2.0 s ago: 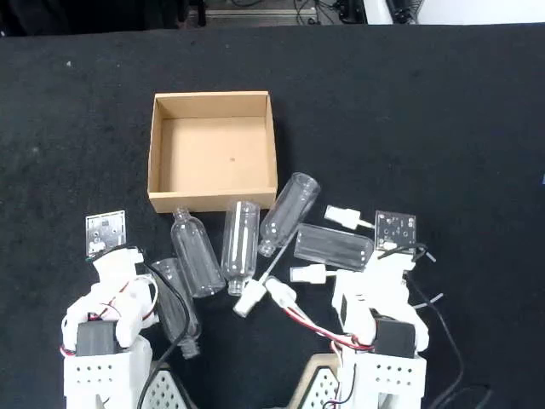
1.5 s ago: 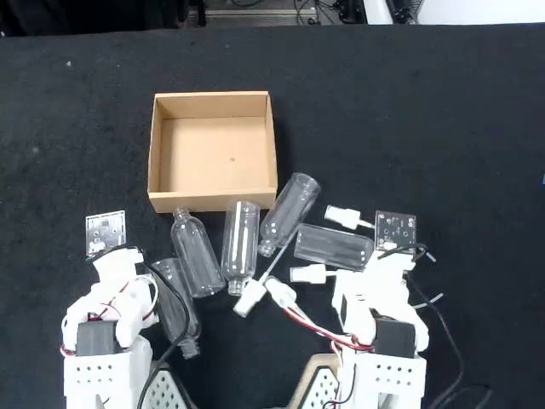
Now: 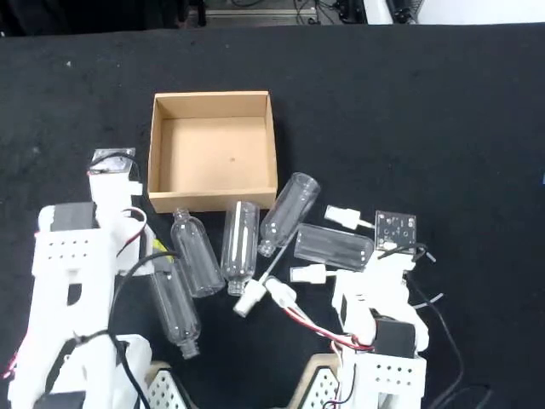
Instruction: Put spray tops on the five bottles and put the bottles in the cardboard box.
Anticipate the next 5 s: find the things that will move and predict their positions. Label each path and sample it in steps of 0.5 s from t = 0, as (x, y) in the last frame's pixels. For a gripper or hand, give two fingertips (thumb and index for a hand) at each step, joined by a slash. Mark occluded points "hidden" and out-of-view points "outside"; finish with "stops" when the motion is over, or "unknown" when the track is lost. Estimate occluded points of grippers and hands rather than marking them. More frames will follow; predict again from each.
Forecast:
clear plastic bottle: (176, 307) (175, 316) (173, 324) (175, 320) (180, 318) (181, 316) (157, 269) (114, 265) (68, 275) (31, 283) (32, 281)
left gripper: (140, 266)/(173, 261) (142, 284)/(173, 278) (129, 288)/(161, 291) (137, 283)/(161, 311) (170, 295)/(179, 342) (177, 298)/(184, 344) (154, 253)/(167, 295) (107, 249)/(133, 285) (56, 258)/(97, 286) (16, 266)/(69, 286) (18, 267)/(75, 287)

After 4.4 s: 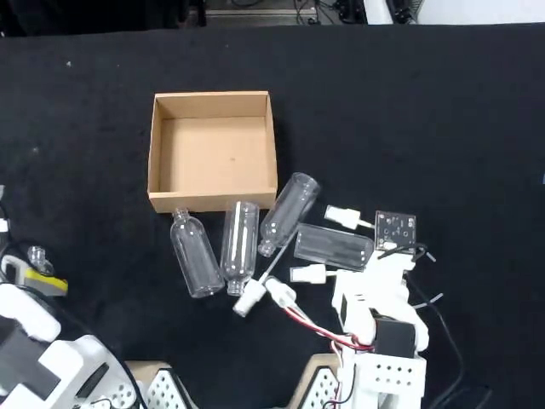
clear plastic bottle: (31, 283) (32, 281) (32, 281) (51, 259) (80, 251) (89, 250) (82, 253) (73, 256) stops
white spray top with tube: (295, 306) (295, 306) (295, 306) (295, 306) (295, 306) (288, 315) stops
left gripper: (15, 266)/(67, 286) (19, 267)/(78, 287) (17, 268)/(60, 287) (33, 239)/(77, 236) (57, 232)/(98, 223) (63, 232)/(103, 220) (56, 237)/(94, 224) (47, 240)/(84, 226) stops
right gripper: (366, 268)/(377, 269) (366, 268)/(377, 269) (366, 268)/(377, 269) (368, 256)/(379, 256) (368, 248)/(379, 245) (317, 265)/(329, 255) (278, 288)/(295, 271) (268, 302)/(295, 282) (267, 305)/(294, 285) (265, 307)/(293, 287) (267, 306)/(290, 290)

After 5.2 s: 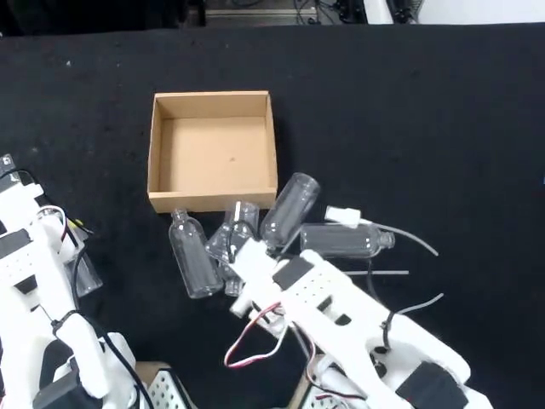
clear plastic bottle: (72, 253) (72, 255) (98, 227) (124, 199) (156, 184) (182, 188) (183, 189) (183, 189) (182, 187) (176, 176) (152, 150)
white spray top with tube: (287, 314) (322, 290) (305, 209) (288, 128) (257, 77) (227, 87) (221, 116) (206, 141) (191, 159) (171, 148) (145, 124)
left gripper: (45, 237)/(83, 222) (46, 239)/(83, 224) (74, 212)/(118, 203) (102, 186)/(152, 182) (136, 170)/(188, 172) (164, 169)/(212, 176) (165, 170)/(214, 177) (165, 170)/(214, 177) (165, 169)/(214, 176) (155, 159)/(206, 164) (127, 130)/(179, 129)
right gripper: (268, 304)/(289, 291) (307, 267)/(328, 256) (292, 185)/(325, 180) (278, 103)/(323, 104) (245, 56)/(294, 51) (210, 70)/(249, 53) (207, 101)/(240, 77) (195, 130)/(239, 96) (203, 147)/(251, 111) (274, 129)/(300, 121) (272, 168)/(291, 161)

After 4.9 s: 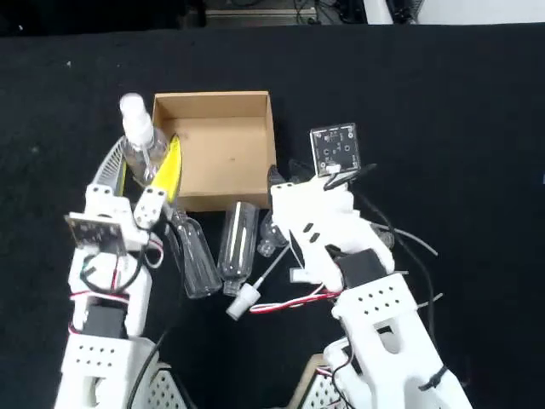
clear plastic bottle: (148, 157) (165, 121) (175, 111) (182, 114) stops
white spray top with tube: (141, 134) (162, 85) (172, 77) (180, 82) (175, 81) stops
left gripper: (123, 136)/(176, 135) (143, 104)/(191, 104) (155, 91)/(199, 92) (165, 94)/(206, 95) (160, 93)/(199, 94) (158, 93)/(199, 94) (158, 94)/(201, 95) (155, 98)/(204, 100) (151, 104)/(206, 110) (149, 124)/(203, 135) (115, 145)/(135, 141)
right gripper: (272, 166)/(291, 159) (273, 174)/(292, 168) stops
human hand: outside outside outside (174, 406)/(160, 386) (165, 398)/(153, 376) (163, 395)/(153, 376) (163, 395)/(156, 377) outside outside outside outside

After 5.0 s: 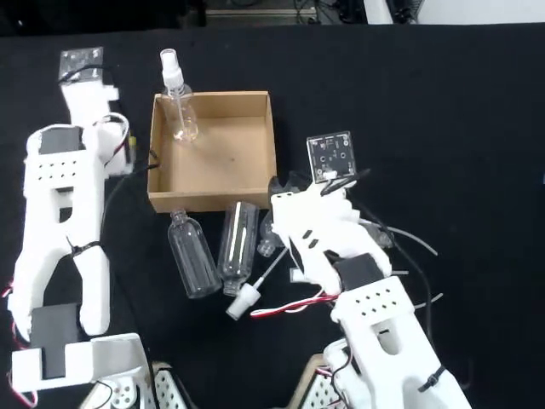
clear plastic bottle: (193, 255) (190, 254) (187, 253) (137, 259) (87, 266) (37, 272) (36, 272) (36, 272) (37, 275) (46, 277) (30, 293)
left gripper: (115, 145)/(135, 141) (156, 199)/(146, 204) (198, 254)/(157, 267) (137, 257)/(120, 277) (77, 261)/(82, 287) (17, 264)/(45, 297) (19, 260)/(52, 286) (20, 256)/(58, 275) (22, 258)/(61, 276) (35, 246)/(74, 256) (16, 257)/(52, 261)
right gripper: (273, 176)/(292, 171) (279, 176)/(298, 171) (285, 175)/(305, 171) (285, 175)/(305, 171) (285, 175)/(305, 171) (285, 175)/(305, 171) (285, 175)/(305, 171) (285, 175)/(305, 171) (287, 178)/(307, 175) (273, 221)/(289, 207) (265, 290)/(272, 265)

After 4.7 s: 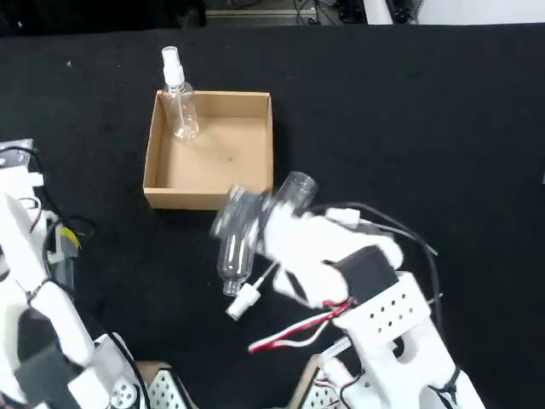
clear plastic bottle: (51, 276) (16, 305) hidden hidden hidden hidden hidden hidden hidden hidden hidden
left gripper: (40, 241)/(80, 247) (0, 268)/(34, 271) (0, 259)/(17, 262) (0, 259)/(17, 262) (0, 265)/(10, 269) (0, 270)/(4, 275) stops
right gripper: (272, 257)/(285, 239) (261, 312)/(263, 283) (248, 314)/(247, 282) (251, 318)/(247, 285) (251, 317)/(245, 286) (251, 318)/(242, 289) (253, 322)/(240, 294) (254, 321)/(239, 293) (253, 319)/(240, 292) (252, 318)/(240, 292) (262, 320)/(247, 300)

